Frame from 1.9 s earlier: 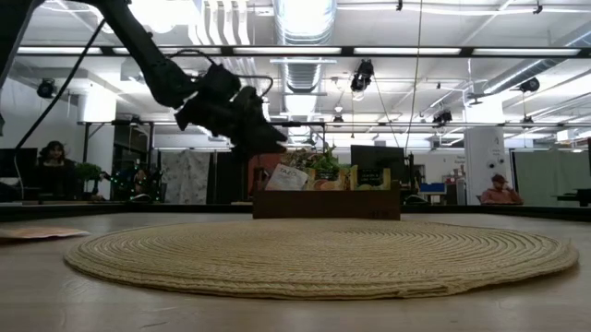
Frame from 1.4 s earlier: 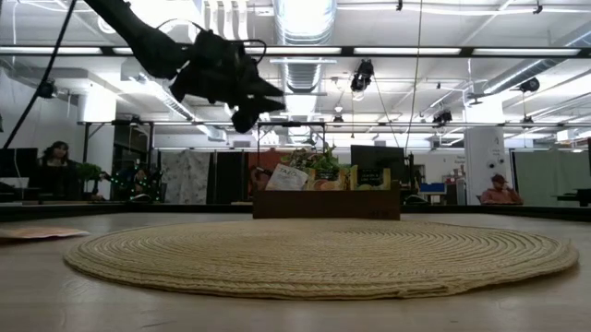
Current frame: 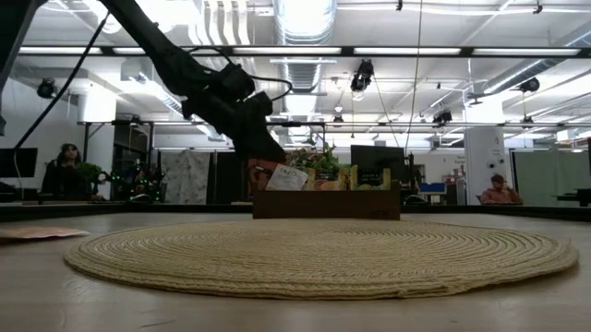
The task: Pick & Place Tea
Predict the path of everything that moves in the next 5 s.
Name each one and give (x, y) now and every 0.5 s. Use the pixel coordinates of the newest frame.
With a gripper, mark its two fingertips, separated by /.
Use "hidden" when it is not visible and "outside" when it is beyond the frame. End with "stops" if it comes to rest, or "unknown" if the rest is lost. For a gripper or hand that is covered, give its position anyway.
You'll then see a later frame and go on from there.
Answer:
white and orange Tazo tea packet: (284, 189) (284, 190) (284, 190) (284, 191) (284, 191) (284, 191) (285, 188) (285, 184) (285, 185) (284, 180) (286, 174)
robot's left gripper: (282, 154)/(282, 150) (280, 161)/(281, 156) (276, 160)/(278, 155) (274, 162)/(275, 158) (274, 164)/(276, 160) (276, 171)/(278, 166) (280, 165)/(280, 165) (282, 160)/(282, 160) (280, 162)/(280, 162) (280, 147)/(280, 147) (280, 145)/(280, 145)

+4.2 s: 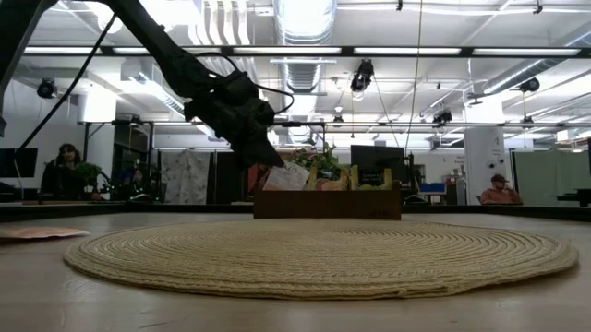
white and orange Tazo tea packet: (284, 185) (284, 176) (287, 173) (286, 175) (284, 184) (282, 190) stops
robot's left gripper: (280, 161)/(280, 161) (280, 147)/(280, 147) (281, 144)/(281, 144) (277, 152)/(277, 152) (272, 160)/(272, 160) (269, 166)/(272, 159) (260, 126)/(262, 117) (200, 74)/(195, 58) (81, 70)/(60, 50) (5, 120)/outside outside

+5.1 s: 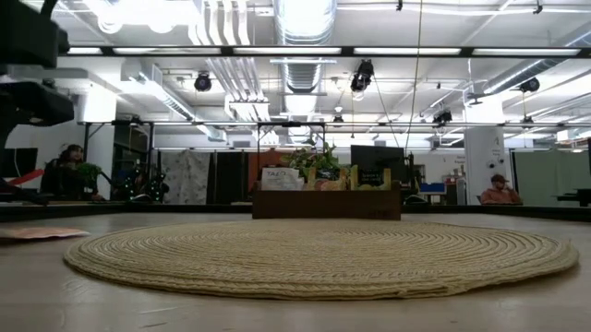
white and orange Tazo tea packet: (28, 233) (28, 233) (28, 233) (28, 233) (28, 233) (30, 233) (31, 229) (29, 223) (45, 205) (82, 175) (126, 158)
robot's left gripper: outside outside outside outside outside outside outside outside outside (67, 131)/(67, 131) (115, 117)/(115, 117)

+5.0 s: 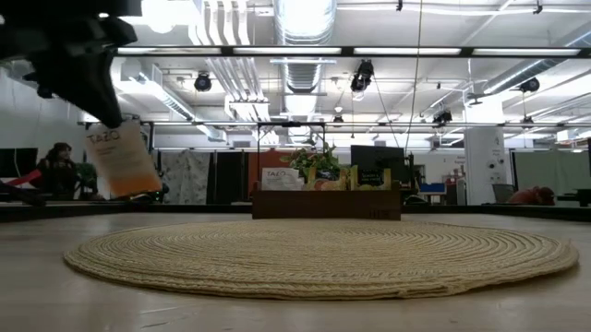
white and orange Tazo tea packet: (123, 160) (166, 135) (212, 128) (245, 113) (254, 120) (283, 121) (291, 133) (286, 147) (286, 174) stops
robot's left gripper: (111, 120)/(111, 120) (161, 97)/(161, 97) (207, 95)/(207, 95) (237, 82)/(237, 82) (247, 90)/(247, 90) (278, 92)/(278, 92) (288, 106)/(288, 106) (284, 111)/(284, 111) (283, 109)/(283, 109) (282, 110)/(282, 110) (286, 117)/(283, 111)

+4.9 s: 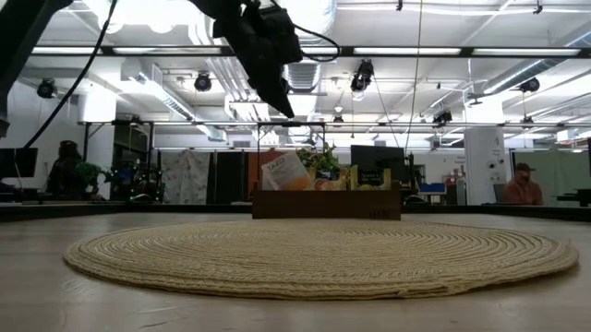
white and orange Tazo tea packet: (287, 174) (287, 174) (287, 174) (286, 170) (278, 167) (277, 167) (276, 180) (290, 172) (284, 170) (287, 171) (291, 171)
robot's left gripper: (286, 111)/(284, 106) (284, 150)/(281, 143) (281, 161)/(278, 155) (276, 156)/(276, 156) (266, 150)/(266, 150) (266, 153)/(266, 153) (267, 168)/(267, 168) (281, 157)/(280, 157) (275, 155)/(275, 155) (273, 155)/(273, 155) (282, 156)/(282, 156)

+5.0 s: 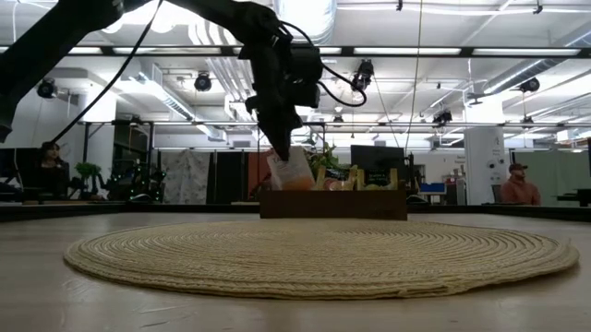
robot's left gripper: (282, 156)/(282, 156) (281, 154)/(279, 154) (278, 158)/(276, 158) (272, 157)/(272, 157) (274, 146)/(274, 146) (272, 148)/(272, 148) (277, 149)/(276, 149) (280, 131)/(279, 130) (272, 71)/(272, 64) (229, 57)/(230, 47) (203, 55)/(203, 44)
robot's right gripper: outside outside outside outside outside outside outside outside (367, 22)/(369, 27) (328, 84)/(335, 94) (290, 136)/(298, 143)

